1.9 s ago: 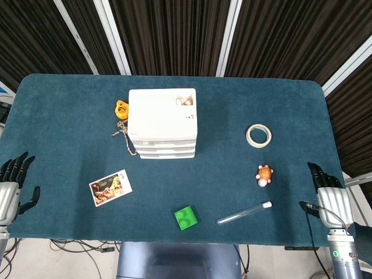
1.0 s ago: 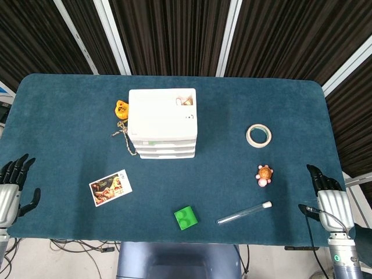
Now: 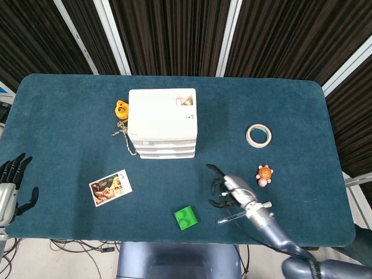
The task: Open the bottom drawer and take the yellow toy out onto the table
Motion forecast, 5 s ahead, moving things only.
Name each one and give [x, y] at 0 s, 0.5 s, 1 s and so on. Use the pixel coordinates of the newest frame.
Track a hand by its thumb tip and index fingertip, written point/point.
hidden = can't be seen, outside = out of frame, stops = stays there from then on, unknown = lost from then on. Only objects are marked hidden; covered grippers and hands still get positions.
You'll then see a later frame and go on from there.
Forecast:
clear plastic drawer: [167, 143] [167, 143] [167, 143] [167, 143] [167, 143] [167, 143] [167, 143] [167, 143] [167, 143] [164, 146] [163, 151]
right robot hand: [209, 201]/[206, 165] [186, 193]/[183, 162] [176, 192]/[174, 164] [170, 186]/[168, 161] [168, 181]/[166, 158] [164, 178]/[164, 157] [160, 179]/[161, 157] [159, 178]/[160, 156] [158, 178]/[159, 156] [156, 183]/[156, 160] [156, 189]/[154, 166]

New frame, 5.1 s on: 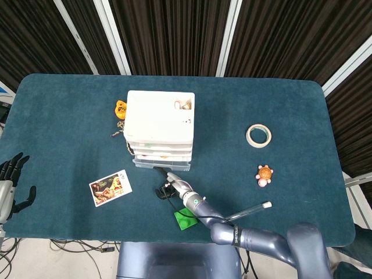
clear plastic drawer: [163, 152] [162, 155] [162, 155] [162, 155] [162, 155] [162, 155] [162, 156] [162, 159] [161, 163] [160, 168] [160, 170]
small yellow toy: [164, 154] [164, 156] [164, 156] [164, 156] [164, 156] [164, 156] [164, 157] [163, 161] [163, 166] [163, 171] [162, 173]
right robot hand: [156, 190]/[153, 167] [156, 192]/[153, 170] [159, 193]/[153, 173] [161, 191]/[155, 170] [161, 184]/[155, 163] [165, 183]/[158, 163] [168, 186]/[160, 167] [168, 191]/[161, 172] [169, 196]/[161, 178] [168, 200]/[160, 181] [168, 201]/[159, 179]

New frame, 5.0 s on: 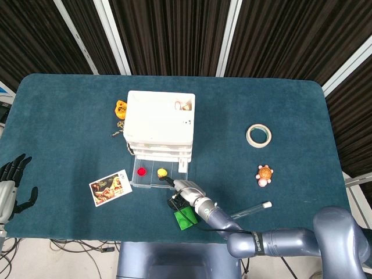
right robot hand: [168, 201]/[159, 179] [165, 195]/[158, 170] [169, 183]/[159, 159] [163, 183]/[158, 162] [159, 182]/[157, 164] [157, 181]/[157, 165] [155, 179]/[156, 165] [155, 177]/[157, 166] stops

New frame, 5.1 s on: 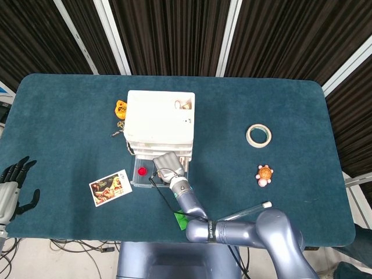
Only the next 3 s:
small yellow toy: [162, 173] [164, 171] [183, 166] [210, 167] [211, 175] stops
right robot hand: [156, 176]/[158, 168] [159, 175]/[160, 166] [180, 171]/[181, 161] [207, 171]/[208, 162] [209, 178]/[209, 168] [227, 178]/[223, 158] [281, 186]/[280, 158]

